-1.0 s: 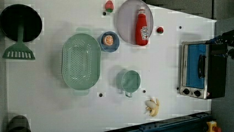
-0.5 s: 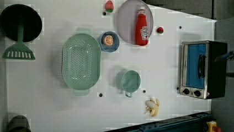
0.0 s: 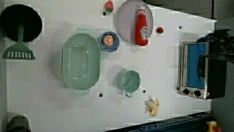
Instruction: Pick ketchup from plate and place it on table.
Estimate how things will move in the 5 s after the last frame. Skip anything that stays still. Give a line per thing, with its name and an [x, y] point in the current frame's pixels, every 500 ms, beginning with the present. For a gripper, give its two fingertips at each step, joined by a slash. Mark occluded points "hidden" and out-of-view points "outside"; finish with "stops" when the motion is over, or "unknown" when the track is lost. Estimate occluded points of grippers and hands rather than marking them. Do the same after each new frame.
red ketchup bottle: [142, 28] [142, 28] [142, 28] [142, 27] [143, 27] [144, 27] [148, 28] [178, 31] [210, 33] [186, 51] [163, 69]
black robot gripper: [196, 41]/[203, 56] [165, 42]/[176, 50] [145, 40]/[157, 43] [140, 32]/[151, 35] [137, 28]/[148, 30] [138, 28]/[148, 30] [140, 32]/[149, 32] [168, 34]/[175, 35] [198, 35]/[203, 37] [176, 52]/[183, 54] [154, 69]/[163, 71]

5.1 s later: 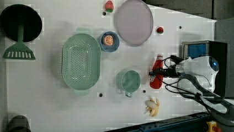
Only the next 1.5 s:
black robot gripper: [149, 74]/[158, 75] [159, 58]/[169, 63] [178, 40]/[189, 50] [204, 31]/[214, 45]

